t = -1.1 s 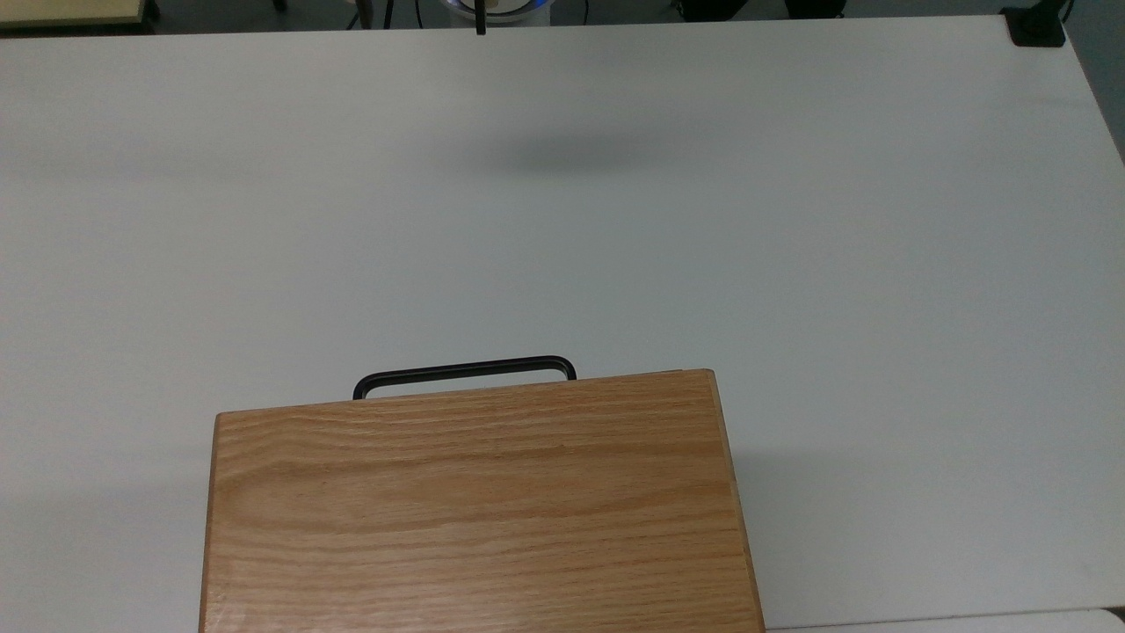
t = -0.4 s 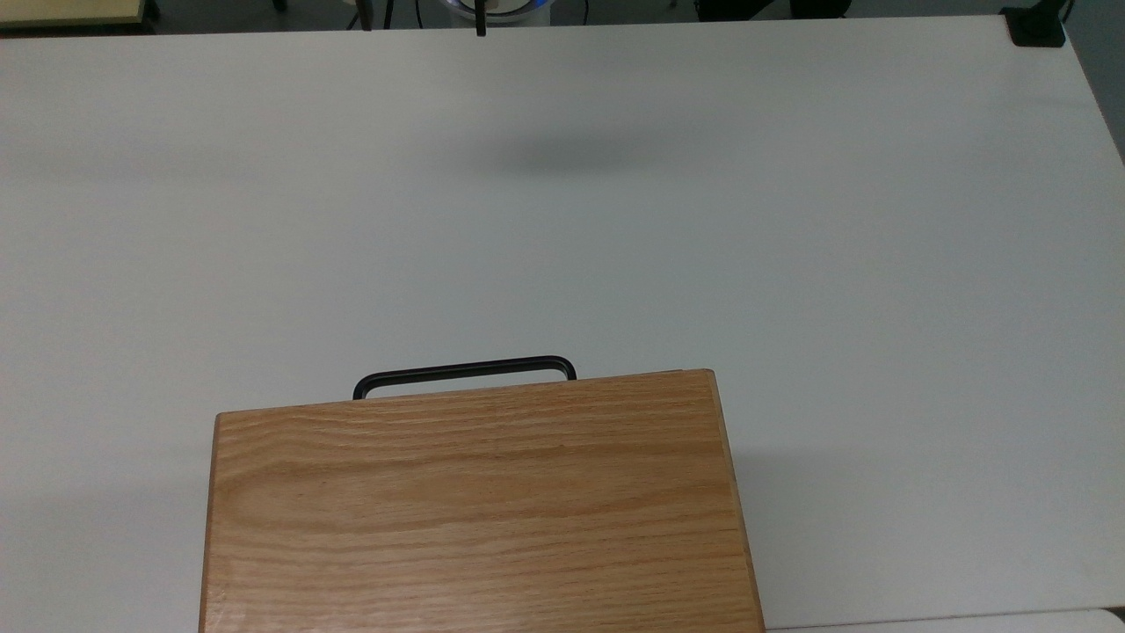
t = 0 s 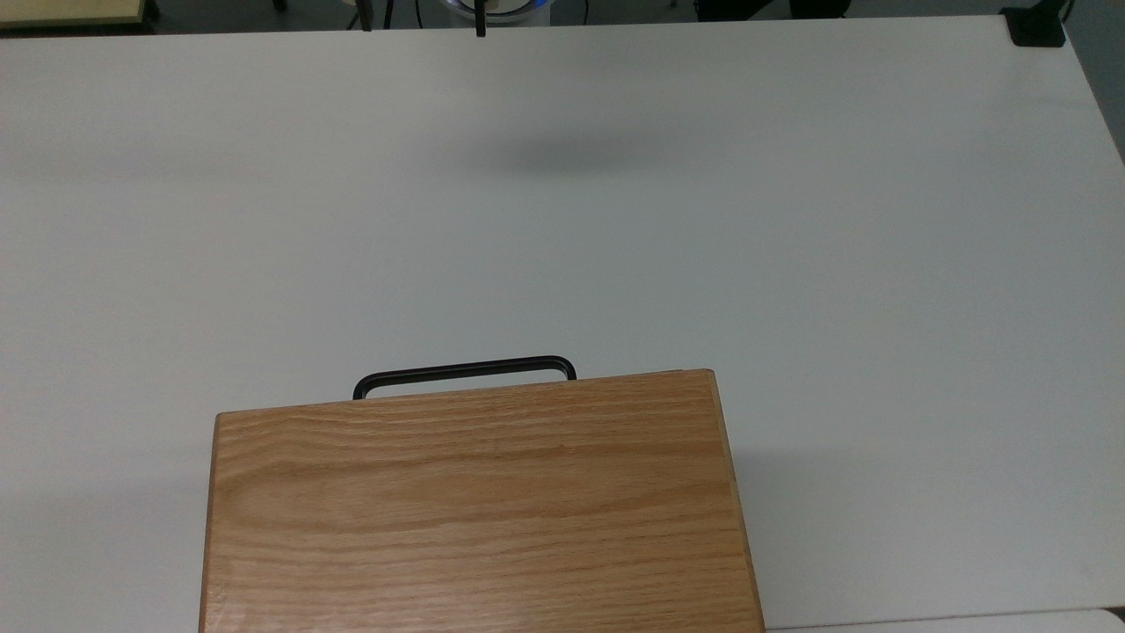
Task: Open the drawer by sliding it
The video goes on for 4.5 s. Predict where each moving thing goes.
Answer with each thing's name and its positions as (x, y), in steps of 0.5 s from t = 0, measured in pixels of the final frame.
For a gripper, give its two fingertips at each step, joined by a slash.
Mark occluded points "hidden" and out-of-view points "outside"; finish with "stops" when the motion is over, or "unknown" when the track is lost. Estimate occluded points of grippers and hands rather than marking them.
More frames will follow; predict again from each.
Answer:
wooden drawer with black handle: (480, 564) (480, 564) (480, 564) (480, 564) (480, 560) (479, 544) (476, 488) (470, 338) (468, 276) (465, 262)
gripper: (377, 25)/(480, 29) (385, 80)/(477, 107) (415, 210)/(463, 251) (423, 323)/(439, 366) (451, 354)/(464, 386) (457, 370)/(460, 379) (454, 321)/(458, 330) (450, 175)/(457, 185) (442, 115)/(451, 127) (410, 57)/(459, 109)

